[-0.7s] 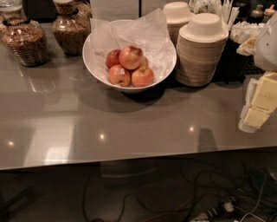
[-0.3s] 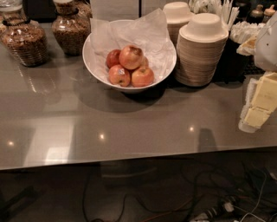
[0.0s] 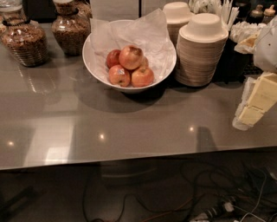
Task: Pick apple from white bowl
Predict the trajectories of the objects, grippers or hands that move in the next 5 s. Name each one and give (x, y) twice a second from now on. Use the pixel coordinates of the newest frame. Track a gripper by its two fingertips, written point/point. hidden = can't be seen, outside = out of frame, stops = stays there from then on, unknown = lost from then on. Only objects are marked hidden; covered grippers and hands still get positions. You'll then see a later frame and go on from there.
robot gripper: (239, 126)/(235, 49) (205, 104)/(213, 31) (181, 89)/(190, 24) (161, 77)/(168, 21) (141, 65)/(146, 18) (137, 67)/(138, 26) (136, 72)/(137, 32) (135, 75)/(135, 37) (133, 75)/(131, 39) (131, 73)/(129, 43) (128, 67)/(127, 49)

